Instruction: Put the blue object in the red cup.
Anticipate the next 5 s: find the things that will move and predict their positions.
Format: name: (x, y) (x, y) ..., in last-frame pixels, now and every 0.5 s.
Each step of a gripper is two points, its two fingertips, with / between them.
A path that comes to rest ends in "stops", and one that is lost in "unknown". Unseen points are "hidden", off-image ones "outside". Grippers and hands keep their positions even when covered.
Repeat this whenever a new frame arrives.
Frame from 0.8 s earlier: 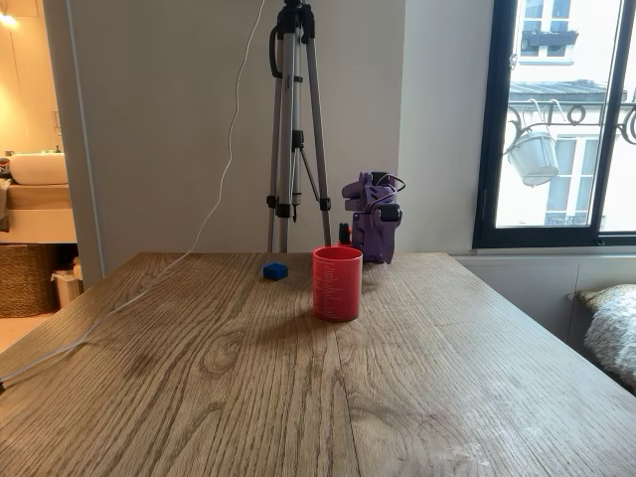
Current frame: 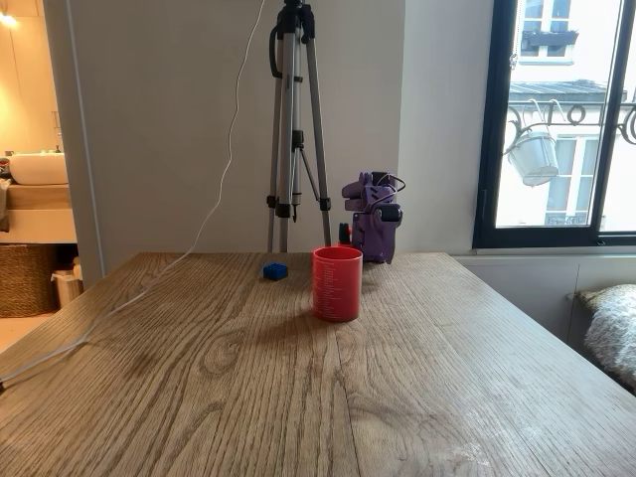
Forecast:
blue block: (275, 271) (275, 271) (275, 271) (275, 271) (275, 271) (275, 271) (275, 271) (276, 271) (276, 271) (263, 244) (241, 201)
purple robot gripper: (389, 264)/(386, 262) (360, 256)/(360, 255) (331, 249)/(334, 248) (309, 249)/(313, 248) (291, 254)/(295, 253) (275, 259)/(282, 258) (262, 260)/(288, 258) (261, 266)/(289, 263) (268, 275)/(286, 271) (255, 249)/(271, 249) (230, 201)/(247, 206)

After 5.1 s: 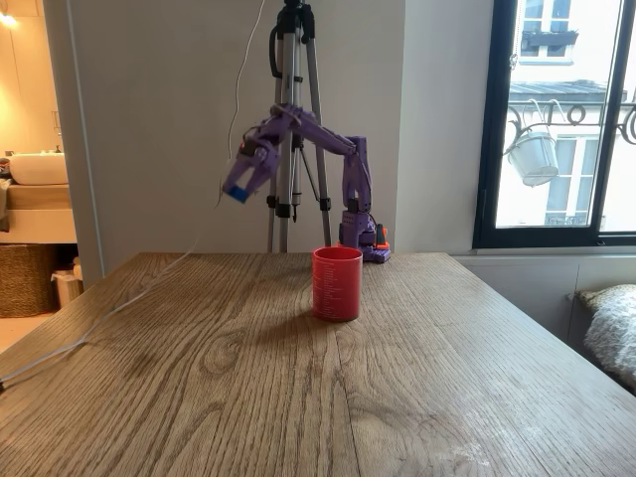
blue block: (237, 192) (277, 172) (308, 179) (334, 205) (341, 219) hidden hidden hidden hidden hidden hidden
purple robot gripper: (225, 191)/(242, 198) (271, 170)/(282, 179) (306, 178)/(312, 186) (333, 206)/(336, 211) (341, 221)/(343, 226) (337, 214)/(339, 232) (337, 198)/(339, 225) (342, 185)/(343, 202) (347, 172)/(347, 179) (362, 204)/(360, 206) (379, 247)/(376, 246)

